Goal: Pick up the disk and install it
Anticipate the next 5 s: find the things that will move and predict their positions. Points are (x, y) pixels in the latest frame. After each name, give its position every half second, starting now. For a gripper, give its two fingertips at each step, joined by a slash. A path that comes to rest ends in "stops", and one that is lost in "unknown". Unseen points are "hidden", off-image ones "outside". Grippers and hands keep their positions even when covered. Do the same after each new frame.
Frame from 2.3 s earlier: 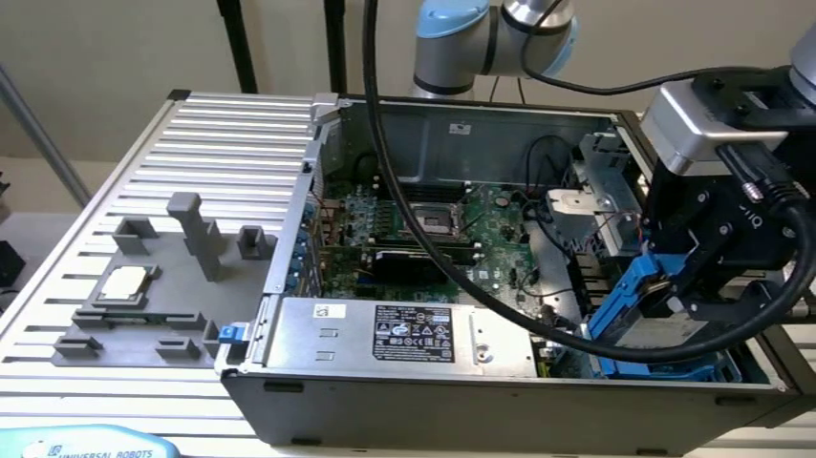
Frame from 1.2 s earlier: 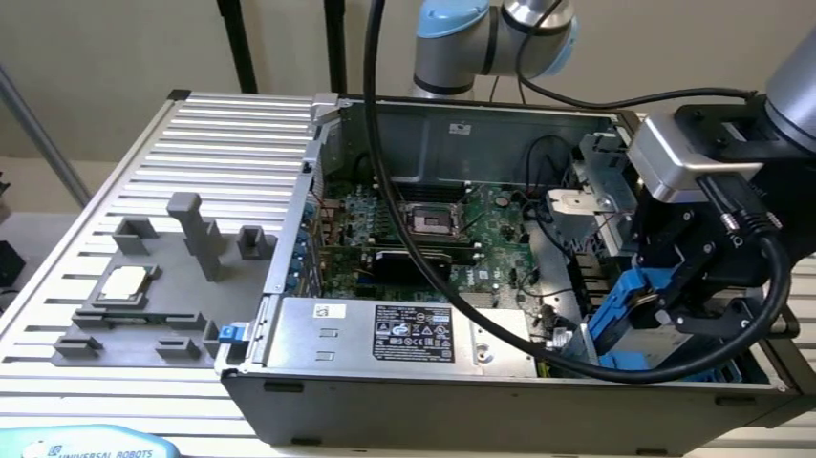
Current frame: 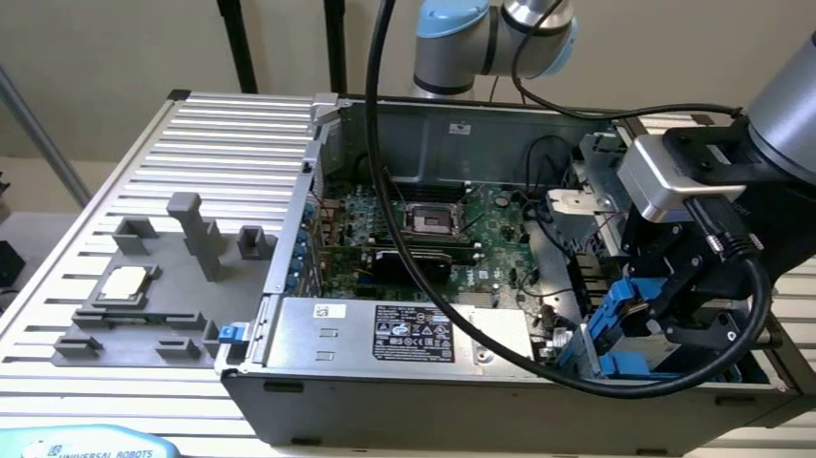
gripper: (623, 304)/(635, 329) (623, 304)/(635, 329) (623, 304)/(634, 329) (621, 299)/(637, 334) (621, 299)/(638, 334) (624, 297)/(641, 332) (624, 297)/(642, 332) (624, 297)/(642, 332) (624, 297)/(642, 332) (626, 294)/(644, 329) (635, 289)/(651, 319)

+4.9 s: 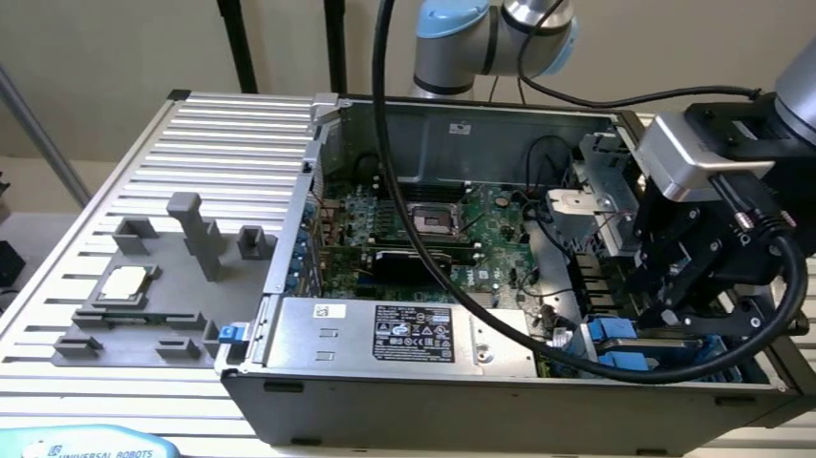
gripper: (633, 289)/(650, 323) (649, 289)/(655, 301) (667, 286)/(670, 291) (689, 282)/(692, 287) (711, 279)/(714, 284) (720, 275)/(724, 280) (712, 275)/(715, 280) (705, 281)/(708, 286) (692, 287)/(696, 292) (684, 289)/(687, 294) (677, 290)/(680, 295)

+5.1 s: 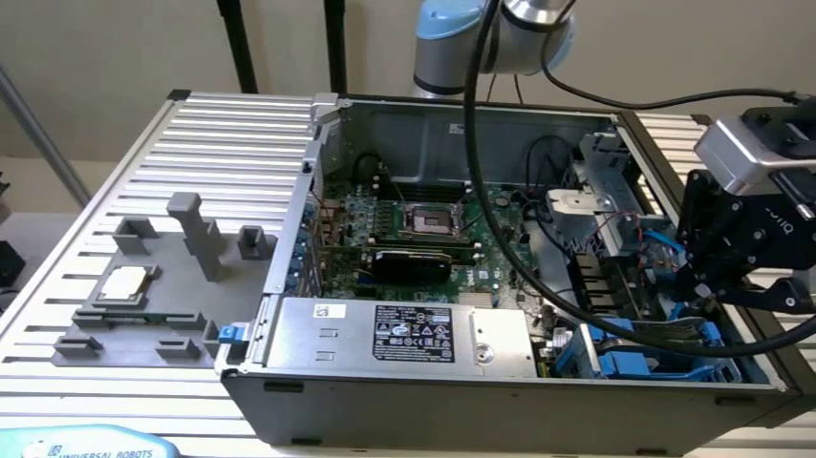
gripper: (675, 290)/(679, 296) (664, 283)/(677, 304) (656, 283)/(670, 308) (660, 291)/(675, 317) (666, 299)/(682, 326) (680, 302)/(696, 330) (696, 307)/(712, 335) (700, 309)/(717, 337) (697, 311)/(715, 339) stops

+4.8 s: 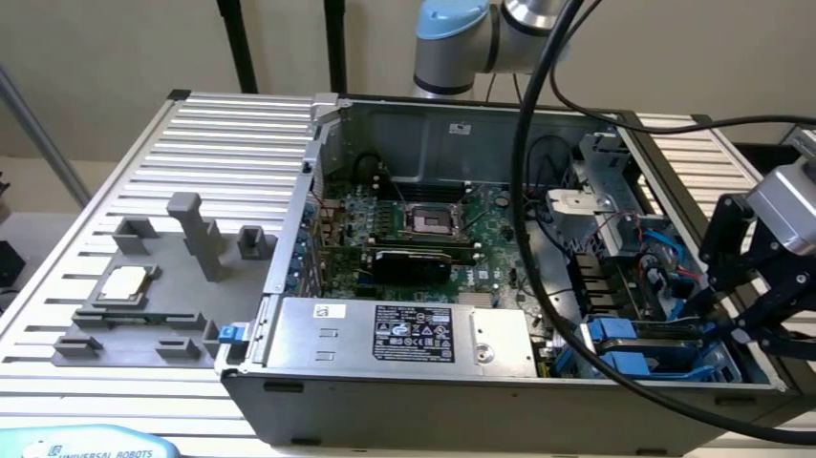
gripper: (694, 309)/(711, 336) (691, 306)/(709, 333) (692, 309)/(703, 326) (692, 308)/(702, 324) (693, 310)/(698, 316) (682, 307)/(686, 314) (667, 308)/(671, 315) (666, 312)/(670, 319) (667, 318)/(671, 324) stops

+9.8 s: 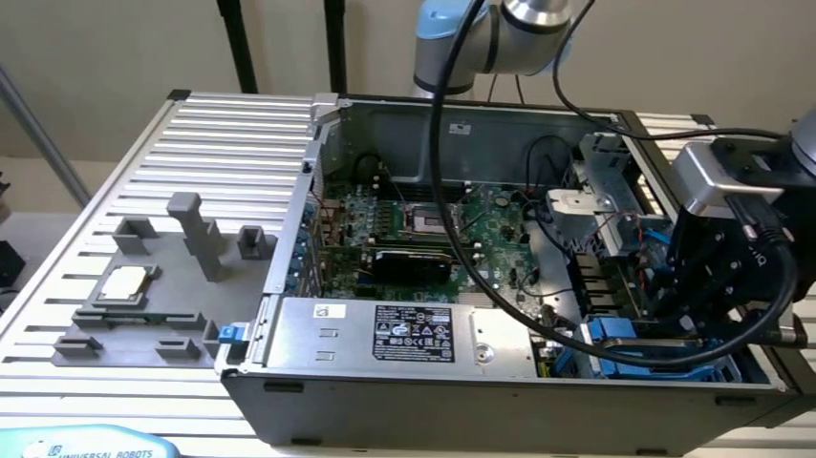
gripper: (663, 316)/(668, 327) (670, 306)/(677, 321) (681, 295)/(688, 311) (671, 295)/(678, 310) (670, 288)/(677, 303) (673, 275)/(680, 290) (666, 263)/(673, 278) (665, 264)/(672, 279) (665, 270)/(672, 284) (667, 274)/(674, 289) (668, 278)/(674, 290)

